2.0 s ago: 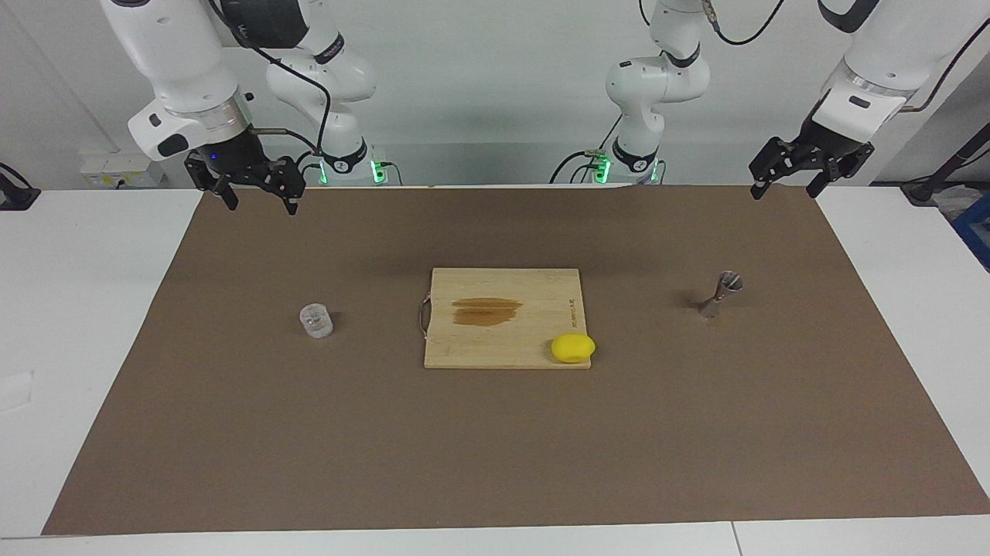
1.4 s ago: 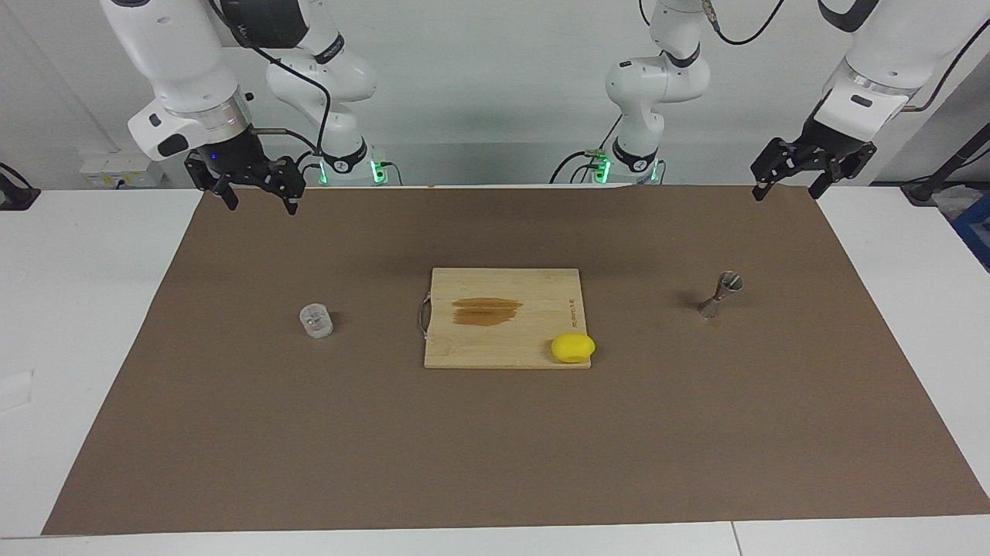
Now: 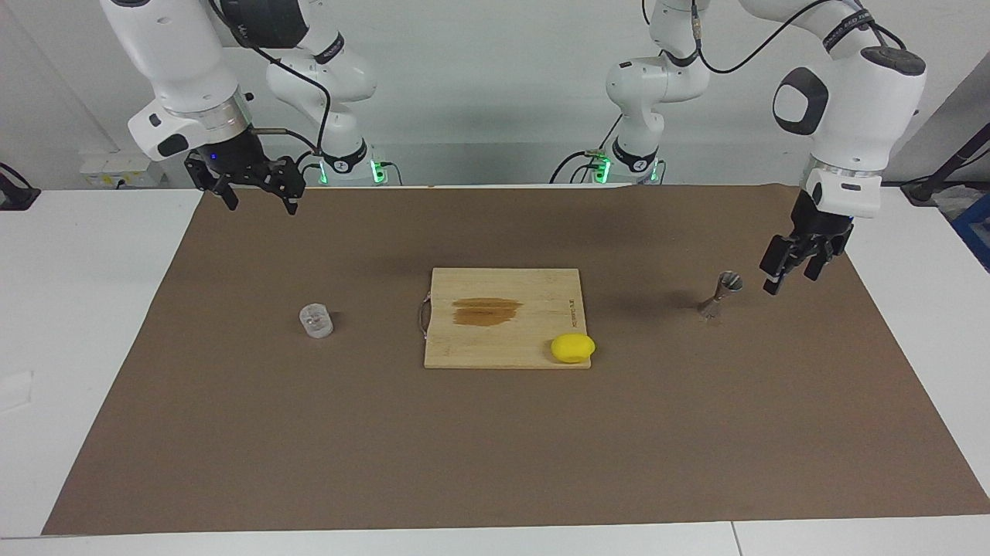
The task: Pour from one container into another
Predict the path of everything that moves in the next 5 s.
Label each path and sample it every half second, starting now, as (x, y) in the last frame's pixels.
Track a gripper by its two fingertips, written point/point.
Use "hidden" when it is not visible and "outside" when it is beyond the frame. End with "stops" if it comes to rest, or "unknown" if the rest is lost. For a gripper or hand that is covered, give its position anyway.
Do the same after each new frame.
robot's left gripper: (773, 289)/(811, 276) (790, 303)/(828, 291) (757, 296)/(795, 283) (725, 285)/(764, 274) (718, 277)/(754, 281) (732, 271)/(765, 293) (722, 264)/(748, 304) (739, 253)/(760, 295) (733, 261)/(756, 299) (723, 264)/(745, 300) (716, 261)/(737, 297)

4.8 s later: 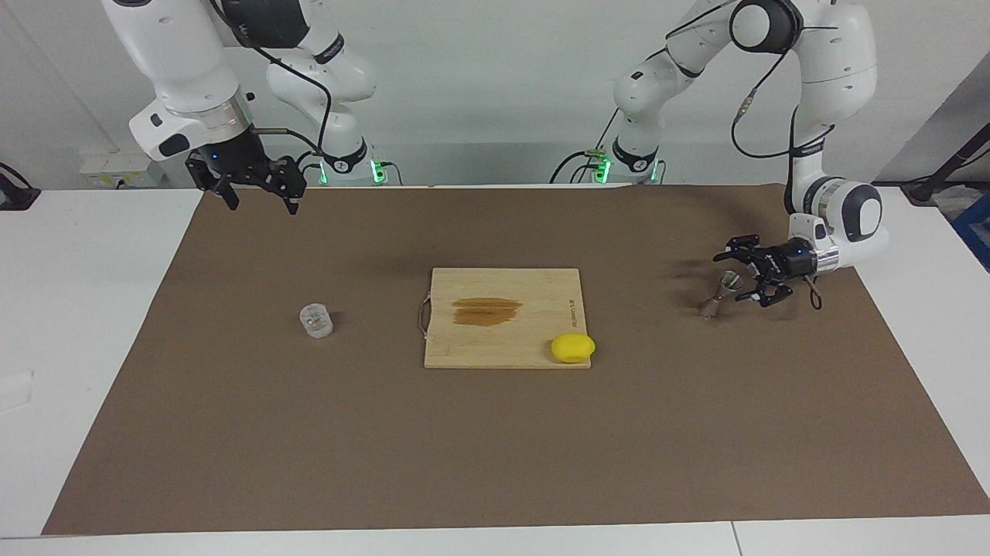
metal jigger: (721, 293) (721, 293) (720, 293) (718, 294) (704, 297) (636, 289) (583, 287) (540, 290) (475, 290) stops
robot's left gripper: (718, 261)/(739, 298) (717, 261)/(738, 297) (719, 267)/(737, 294) (720, 273)/(733, 292) (704, 273)/(715, 293) (645, 268)/(650, 290) (577, 266)/(579, 288) (522, 269)/(525, 292) (467, 269)/(472, 291) stops
robot's right gripper: (237, 206)/(292, 210) (237, 206)/(292, 210) (238, 206)/(293, 210) (239, 206)/(294, 210) (238, 206)/(294, 210) (237, 206)/(291, 210) (237, 205)/(289, 214) (238, 207)/(284, 221) (266, 208)/(286, 238) (279, 238)/(284, 273) (292, 283)/(295, 320)

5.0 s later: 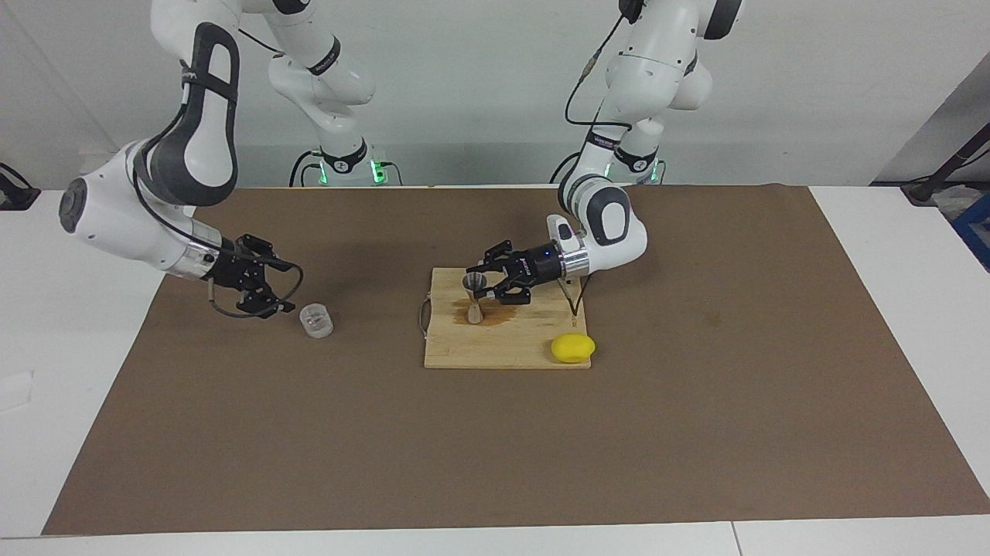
small clear cup: (316, 320) (316, 320) (316, 320) (316, 320) (318, 317) (334, 306) (361, 292) (413, 284) (450, 284) stops
robot's left gripper: (469, 277)/(476, 297) (475, 270)/(489, 306) (517, 266)/(532, 301) (593, 256)/(603, 287) (674, 239)/(679, 269) (745, 235)/(746, 267) (759, 228)/(760, 266) (721, 207)/(729, 251) (739, 184)/(773, 225) (755, 200)/(809, 219) (761, 211)/(813, 209)
robot's right gripper: (292, 283)/(295, 320) (288, 297)/(293, 332) (305, 302)/(310, 337) (316, 302)/(321, 336) (325, 311)/(327, 330) (330, 303)/(333, 322) (379, 281)/(383, 301) (425, 284)/(427, 304) (449, 283)/(451, 303) stops

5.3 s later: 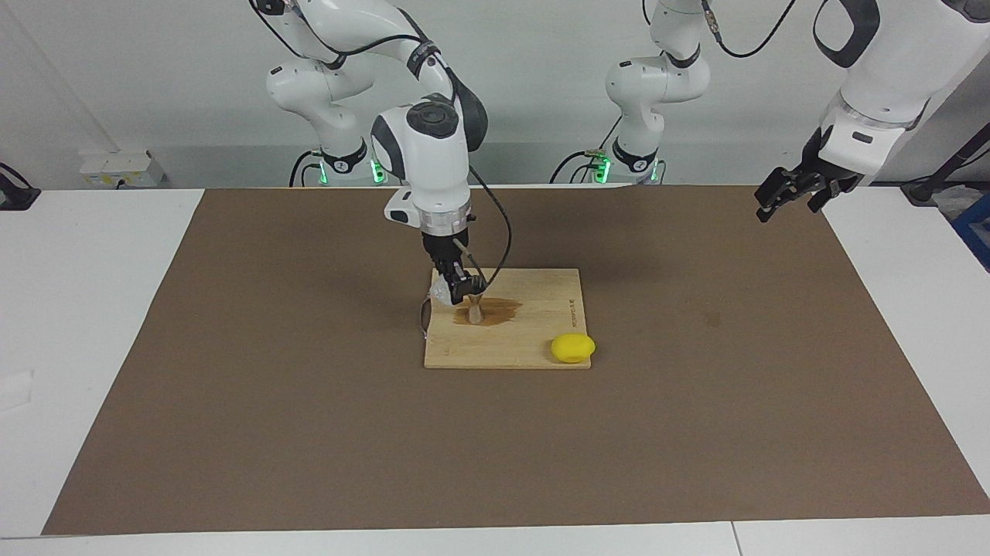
small clear cup: (447, 287) (450, 286) (448, 286) (454, 285) (456, 284) (453, 287) (423, 298) (375, 310) (328, 324) (314, 327) (312, 327)
robot's right gripper: (450, 284)/(461, 300) (447, 286)/(460, 301) (446, 283)/(459, 299) (451, 282)/(461, 299) (454, 283)/(461, 301) (452, 285)/(458, 305) (425, 297)/(426, 318) (370, 307)/(368, 328) (333, 320)/(331, 341) (322, 323)/(319, 343) (304, 311)/(295, 347)

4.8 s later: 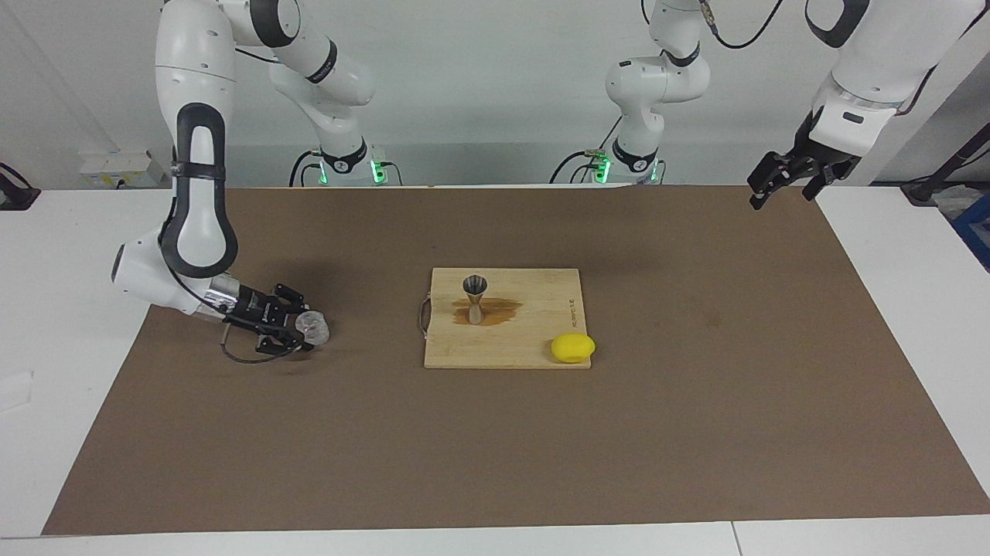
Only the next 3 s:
robot's right gripper: (313, 317)/(307, 350) (294, 298)/(296, 333) (302, 292)/(335, 309) (273, 282)/(320, 290) (240, 222)/(294, 229) (244, 208)/(298, 212) (247, 208)/(301, 212)

